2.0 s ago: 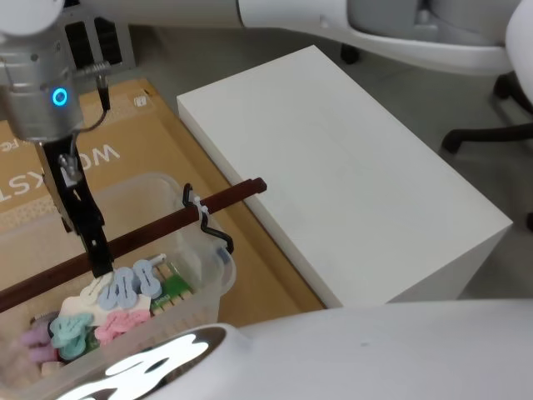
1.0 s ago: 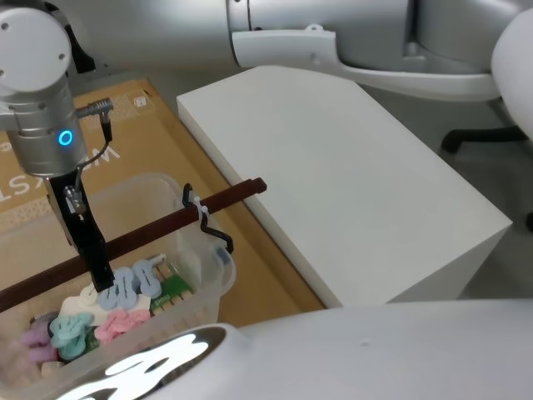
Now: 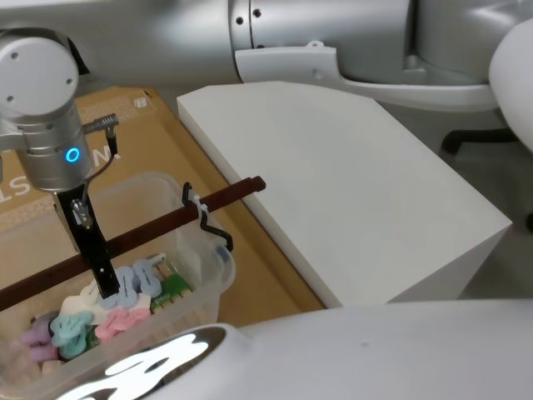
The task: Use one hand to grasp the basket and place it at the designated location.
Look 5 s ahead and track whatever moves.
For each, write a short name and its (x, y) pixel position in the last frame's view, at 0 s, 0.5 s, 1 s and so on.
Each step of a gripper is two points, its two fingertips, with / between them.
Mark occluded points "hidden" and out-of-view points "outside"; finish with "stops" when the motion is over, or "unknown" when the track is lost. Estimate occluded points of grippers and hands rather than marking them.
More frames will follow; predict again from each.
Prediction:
clear plastic basket with wooden handle: (107, 287) (106, 286) (104, 283) (100, 275) (97, 267) (93, 261) (88, 251) (81, 231) (76, 219) (69, 189) (88, 169)
robot's right gripper: (183, 249)/(120, 269) (177, 251)/(129, 267) (175, 250)/(133, 265) (162, 245)/(135, 254) (146, 246)/(143, 247) (142, 243)/(140, 244) (137, 230)/(135, 231) (131, 207)/(129, 208) (126, 194)/(124, 195) (126, 163)/(123, 163) (139, 136)/(136, 135)

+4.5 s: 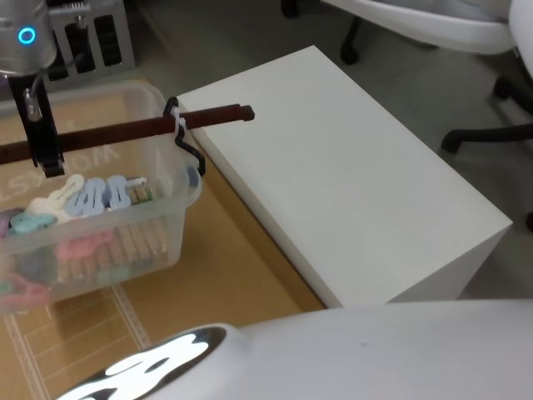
clear plastic basket with wooden handle: (69, 189) (88, 169) (107, 148) (122, 135) (143, 127) (166, 120) (189, 113) (212, 106) (233, 104) (254, 99) (275, 99)
robot's right gripper: (126, 163)/(123, 163) (139, 136)/(136, 135) (171, 119)/(168, 118) (194, 112)/(192, 112) (216, 108)/(214, 108) (237, 97)/(235, 96) (259, 87)/(258, 86) (282, 89)/(280, 88) (304, 87)/(302, 86) (325, 85)/(324, 84) (342, 86)/(340, 84)

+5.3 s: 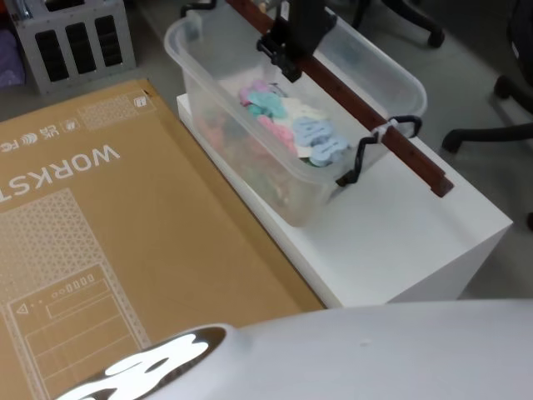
clear plastic basket with wooden handle: (291, 98) (309, 100) (326, 100) (344, 101) (355, 103) (359, 105) (357, 113) (355, 124) (360, 128) (371, 128) (384, 123)
robot's right gripper: (359, 89)/(358, 88) (378, 93)/(377, 92) (391, 94)/(390, 92) (412, 97)/(411, 95) (420, 104)/(419, 102) (425, 101)/(424, 100) (420, 109)/(419, 108) (414, 120)/(413, 119) (422, 123)/(421, 122) (436, 127)/(435, 125) (451, 123)/(449, 122)

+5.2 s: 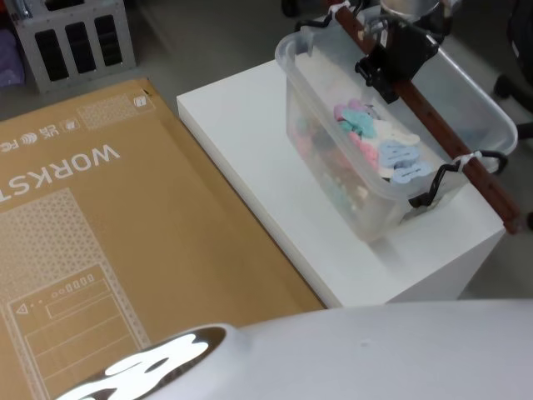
clear plastic basket with wooden handle: (389, 122) (397, 115) (405, 108) (404, 112) (401, 119) (397, 126) (394, 127) (389, 131) (388, 135) (386, 141) (386, 144)
robot's right gripper: (455, 117)/(454, 115) (472, 105)/(471, 103) (472, 105)/(471, 103) (468, 110)/(467, 109) (463, 117)/(462, 116) (460, 121)/(459, 120) (458, 122)/(457, 121) (452, 126)/(451, 125) (450, 130)/(449, 129) (446, 134)/(445, 133) (444, 139)/(443, 138)

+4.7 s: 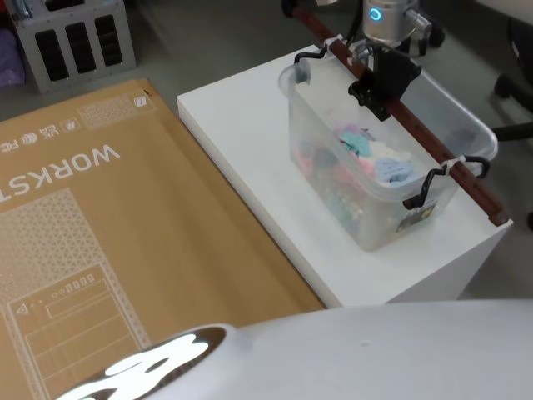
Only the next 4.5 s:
robot's right gripper: (445, 136)/(444, 134) (445, 141)/(444, 139) (445, 143)/(444, 142) (451, 153)/(439, 138) (451, 157)/(424, 124) (446, 142)/(416, 104) (445, 116)/(416, 74) (449, 95)/(421, 51) (453, 63)/(425, 17) (454, 53)/(424, 5)

